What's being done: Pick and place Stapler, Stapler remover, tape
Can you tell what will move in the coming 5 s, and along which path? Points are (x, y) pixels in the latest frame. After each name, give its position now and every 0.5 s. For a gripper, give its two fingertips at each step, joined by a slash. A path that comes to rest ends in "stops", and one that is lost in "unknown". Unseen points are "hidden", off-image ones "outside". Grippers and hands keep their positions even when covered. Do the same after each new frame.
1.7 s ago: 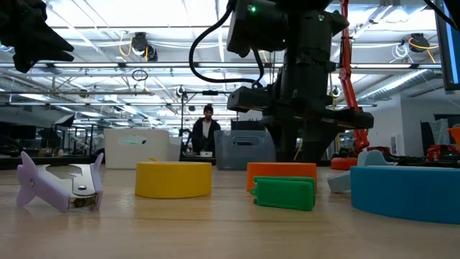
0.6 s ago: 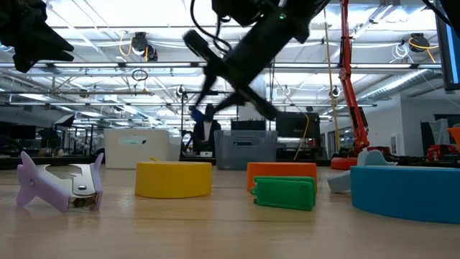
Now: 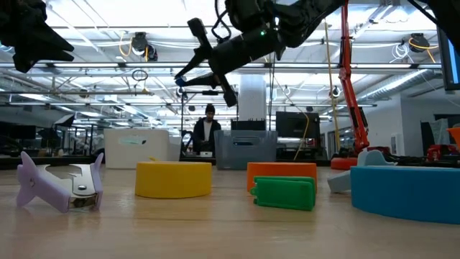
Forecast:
small blue staple remover: (180, 82) (176, 74) (173, 72) (171, 76) (169, 74) (167, 74) (164, 73) (163, 72) (161, 67) (158, 59) (155, 54)
robot's left gripper: (74, 59)/(74, 51) (74, 59)/(75, 50) (75, 58)/(75, 50) (81, 49)/(83, 40) (119, 40)/(122, 34) (136, 81)/(142, 75) (164, 65)/(167, 56) (164, 64)/(166, 53) (161, 70)/(165, 49) (161, 69)/(164, 47) (164, 58)/(165, 43)
robot's right gripper: (178, 76)/(180, 81) (177, 57)/(179, 62) (171, 63)/(173, 67) (168, 71)/(171, 75) (167, 70)/(170, 74) (163, 68)/(166, 73) (161, 67)/(164, 71) (161, 66)/(164, 71) (159, 61)/(162, 66) (157, 52)/(159, 57) (156, 49)/(159, 55)

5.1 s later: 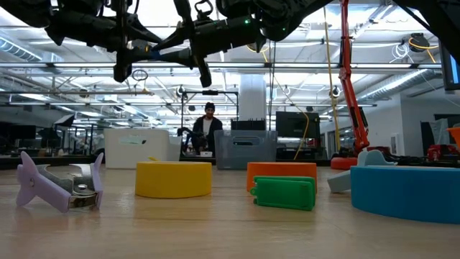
small blue staple remover: (155, 53) (155, 50) (155, 45) (156, 42) (156, 42) (156, 43) (152, 49) (142, 81) (140, 114) (137, 131) (134, 139)
robot's left gripper: (164, 56)/(165, 43) (163, 51)/(164, 40) (165, 43)/(164, 36) (165, 40)/(164, 33) (165, 39)/(164, 33) (163, 41)/(162, 35) (158, 50)/(158, 45) (147, 83)/(148, 80) (147, 117)/(150, 115) (142, 132)/(145, 130) (141, 138)/(144, 137)
robot's right gripper: (156, 49)/(158, 54) (157, 46)/(159, 52) (159, 45)/(161, 51) (160, 43)/(162, 50) (158, 42)/(162, 52) (158, 41)/(164, 54) (159, 41)/(167, 60) (166, 63)/(175, 78) (171, 72)/(172, 73) (171, 61)/(171, 61) (222, 60)/(222, 60)

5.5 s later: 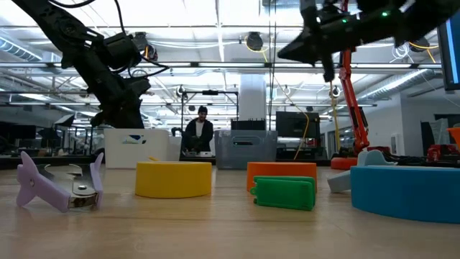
robot's left gripper: (142, 138)/(147, 135) (148, 121)/(153, 115) (148, 70)/(148, 59) (135, 73)/(133, 60) (153, 96)/(152, 87) (160, 118)/(162, 110) (156, 121)/(161, 113) (160, 120)/(165, 112) (162, 138)/(169, 133) (164, 135)/(172, 131) (162, 137)/(179, 128)
robot's right gripper: (278, 55)/(278, 55) (282, 53)/(282, 53) (282, 53)/(282, 53) (282, 57)/(282, 58) (282, 61)/(283, 61) (283, 64)/(283, 64) (305, 66)/(305, 66) (326, 75)/(326, 75) (334, 75)/(334, 75) stops

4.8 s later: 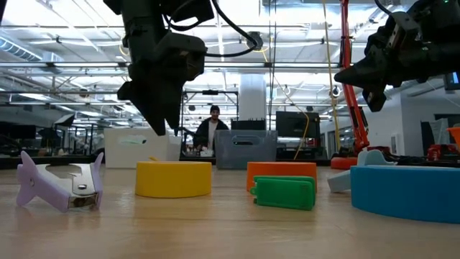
small yellow staple remover: (158, 167) (158, 167) hidden (171, 142) (170, 97) (156, 70) (143, 97) (138, 127) (137, 137) (134, 143) (133, 141)
robot's left gripper: (164, 136)/(177, 130) (158, 155)/(171, 150) (151, 180)/(160, 181) (154, 175)/(156, 175) (184, 87)/(186, 87) (147, 59)/(149, 59) (140, 111)/(142, 112) (137, 133)/(139, 133) (138, 140)/(141, 140) (134, 146)/(137, 146) (131, 145)/(140, 146)

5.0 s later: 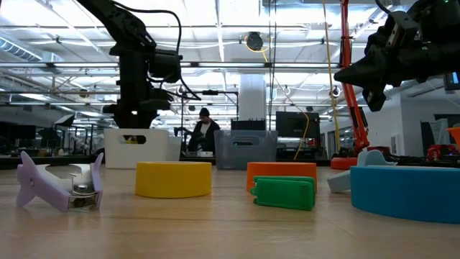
small yellow staple remover: (133, 141) (133, 141) (134, 142) (136, 139) (138, 135) (141, 132) (145, 129) (144, 129) (144, 129) (142, 130) (138, 130)
robot's left gripper: (131, 145)/(140, 146) (130, 146)/(141, 146) (132, 146)/(143, 145) (132, 145)/(143, 145) (129, 145)/(146, 145) (141, 133)/(158, 134) (145, 133)/(158, 135) (143, 135)/(161, 134) (145, 134)/(157, 135) (139, 133)/(146, 134) (133, 133)/(145, 135)

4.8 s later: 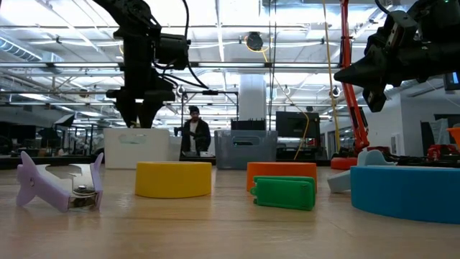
small yellow staple remover: (137, 129) (138, 131) (143, 118) (144, 102) (144, 95) (143, 95) (141, 95) (143, 95) hidden hidden hidden
robot's left gripper: (133, 133)/(145, 135) (138, 133)/(140, 134) (138, 124)/(144, 125) (145, 101)/(151, 100) (141, 101)/(148, 100) (137, 101)/(151, 100) (135, 101)/(154, 100) (137, 101)/(156, 100) (160, 96)/(176, 95) (181, 84)/(194, 76) (200, 52)/(210, 20)
robot's right gripper: (334, 77)/(334, 77) (334, 76)/(334, 77) (334, 77)/(334, 77) (334, 75)/(334, 75) (333, 72)/(333, 72) (333, 72)/(333, 72) (333, 72)/(333, 72) (333, 71)/(333, 71) (328, 53)/(328, 53) (325, 55)/(325, 56) (331, 48)/(331, 49)

